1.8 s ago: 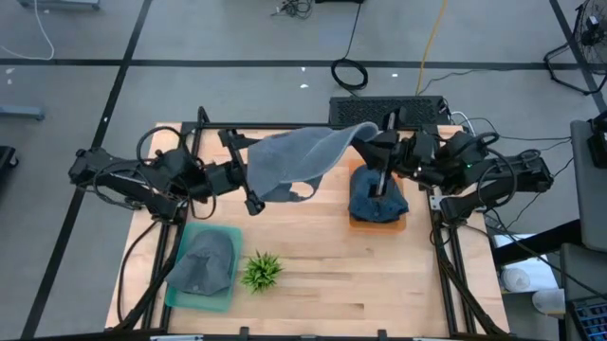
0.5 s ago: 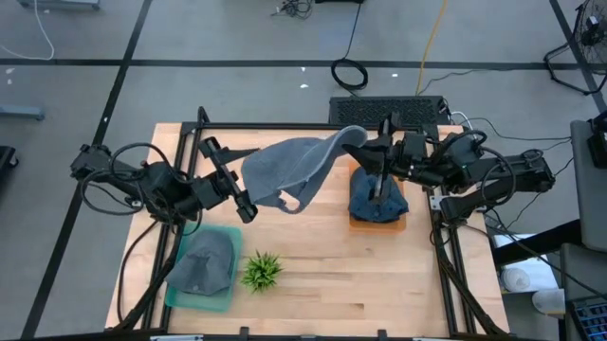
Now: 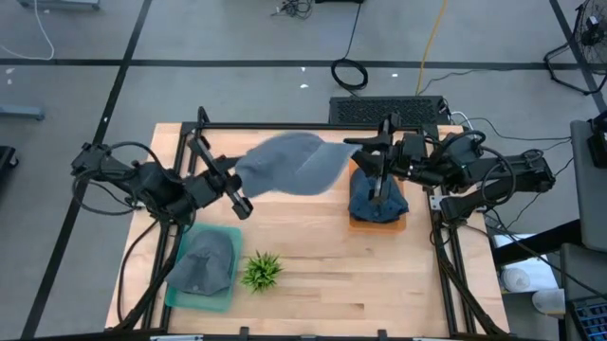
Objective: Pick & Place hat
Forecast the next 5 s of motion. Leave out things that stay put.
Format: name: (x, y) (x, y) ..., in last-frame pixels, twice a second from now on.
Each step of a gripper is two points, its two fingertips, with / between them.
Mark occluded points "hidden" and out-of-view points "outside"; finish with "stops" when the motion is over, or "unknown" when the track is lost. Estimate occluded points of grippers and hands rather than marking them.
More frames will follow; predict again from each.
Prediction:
blue-gray baseball cap: (294, 164) (254, 151) (269, 142) (256, 141) (251, 150) (250, 171) (243, 182) (231, 183) (228, 193) (232, 200) (238, 188)
robot's left gripper: (259, 155)/(260, 156) (243, 130)/(244, 130) (252, 120)/(252, 120) (250, 124)/(251, 125) (243, 133)/(244, 133) (239, 155)/(239, 156) (232, 166)/(233, 167) (213, 158)/(213, 159) (218, 175)/(218, 176) (220, 181)/(220, 181) (222, 172)/(222, 172)
robot's right gripper: (344, 145)/(345, 141) (343, 168)/(346, 144) (342, 158)/(351, 135) (342, 157)/(351, 135) (342, 157)/(351, 136) (334, 160)/(343, 140) (333, 162)/(343, 143) (333, 163)/(343, 145) (333, 164)/(342, 146) (304, 197)/(308, 178) (265, 211)/(268, 192)

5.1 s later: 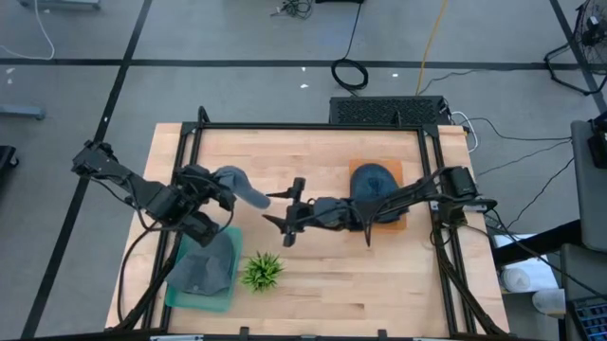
blue-gray baseball cap: (239, 187) (249, 186) (255, 186) (254, 191) (263, 191) (280, 222) (312, 255) (324, 279) (318, 285) (315, 282) (310, 279)
robot's left gripper: (224, 171)/(224, 171) (236, 167)/(236, 168) (243, 168)/(244, 168) (242, 170)/(247, 173) (225, 170)/(230, 180) (227, 172)/(230, 183) (233, 184)/(231, 192) (253, 191)/(247, 201) (275, 202)/(269, 210) (280, 215)/(269, 225) (283, 229)/(272, 237)
robot's right gripper: (263, 213)/(266, 195) (265, 212)/(269, 194) (272, 204)/(276, 191) (277, 196)/(277, 196) (297, 188)/(297, 188) (308, 201)/(308, 201) (330, 220)/(330, 220) (338, 234)/(338, 234) (323, 236)/(323, 236) (321, 234)/(321, 234) (318, 231)/(318, 231)

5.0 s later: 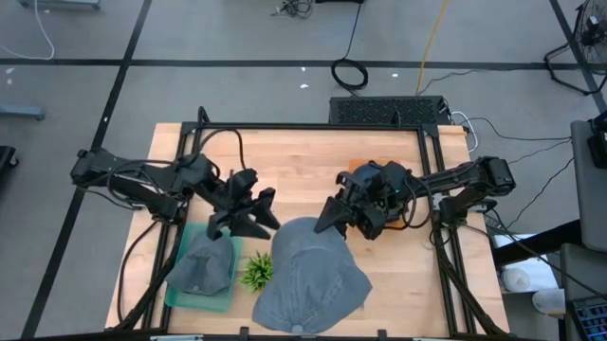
blue-gray baseball cap: (310, 279) (313, 282) (310, 269) (306, 256) (314, 251) (314, 253) (313, 254) (312, 248) (286, 232) (255, 232) (226, 245)
robot's left gripper: (283, 229)/(272, 237) (276, 237)/(275, 238) (274, 240)/(274, 240) (250, 221)/(250, 221) (254, 219)/(254, 219) (270, 206)/(267, 208) (282, 227)/(274, 233) (281, 230)/(279, 231) (263, 206)/(262, 206) (209, 211)/(209, 212) (203, 222)/(203, 222)
robot's right gripper: (318, 231)/(318, 231) (314, 230)/(314, 230) (308, 227)/(308, 226) (290, 214)/(289, 203) (293, 206)/(293, 205) (302, 206)/(302, 206) (301, 206)/(301, 205) (296, 206)/(296, 206) (294, 199)/(296, 190) (299, 217)/(302, 205) (302, 232)/(304, 220)

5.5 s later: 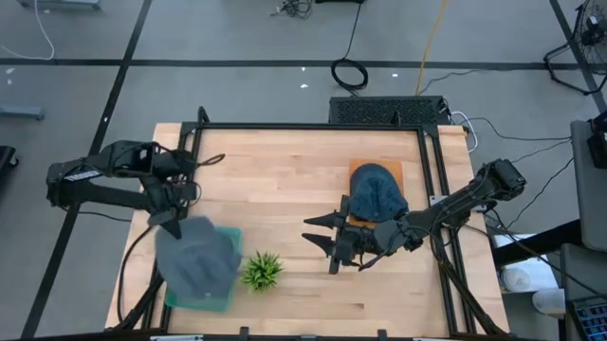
blue-gray baseball cap: (196, 259) (190, 259) (189, 273) (195, 278) (197, 272) (199, 271) (200, 271) (216, 263) (221, 260) stops
teal tray: (204, 267) (204, 267) (204, 267) (204, 267) (204, 267) (204, 267) (204, 267) (219, 258) (225, 256) stops
robot's left gripper: (179, 238)/(179, 238) (166, 237)/(166, 238) (179, 250)/(179, 251) (189, 257)/(188, 259) (201, 219)/(201, 235) (187, 235)/(192, 249) (197, 259)/(200, 272) (220, 247)/(220, 259) (220, 253)/(217, 263) (227, 234)/(220, 248) (231, 201)/(229, 215)
robot's right gripper: (302, 234)/(304, 222) (303, 232)/(305, 220) (302, 228)/(304, 217) (303, 232)/(305, 221) (303, 233)/(305, 222) (304, 234)/(305, 223) (304, 233)/(305, 223) (304, 233)/(305, 222) (304, 233)/(305, 222) (303, 241)/(305, 229) (320, 241)/(321, 231)

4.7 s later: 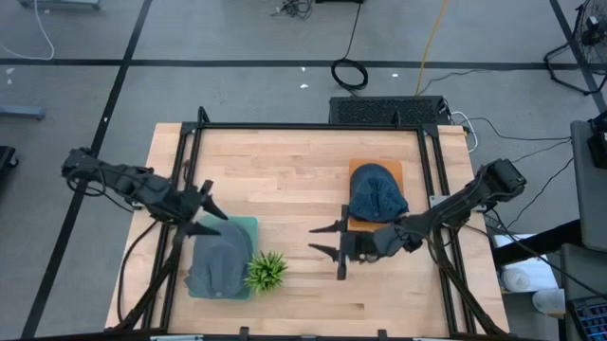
robot's left gripper: (230, 221)/(223, 235) (234, 199)/(231, 214) (234, 199)/(233, 214) (235, 201)/(233, 214) (229, 198)/(227, 214) (231, 203)/(229, 217) (234, 207)/(232, 221) (234, 198)/(234, 213) stops
robot's right gripper: (307, 244)/(308, 233) (331, 239)/(332, 228) (354, 231)/(353, 221) (374, 223)/(372, 213) (382, 218)/(380, 208) (381, 221)/(379, 211) (379, 218)/(378, 208) (376, 209)/(377, 201) (377, 205)/(378, 197) stops

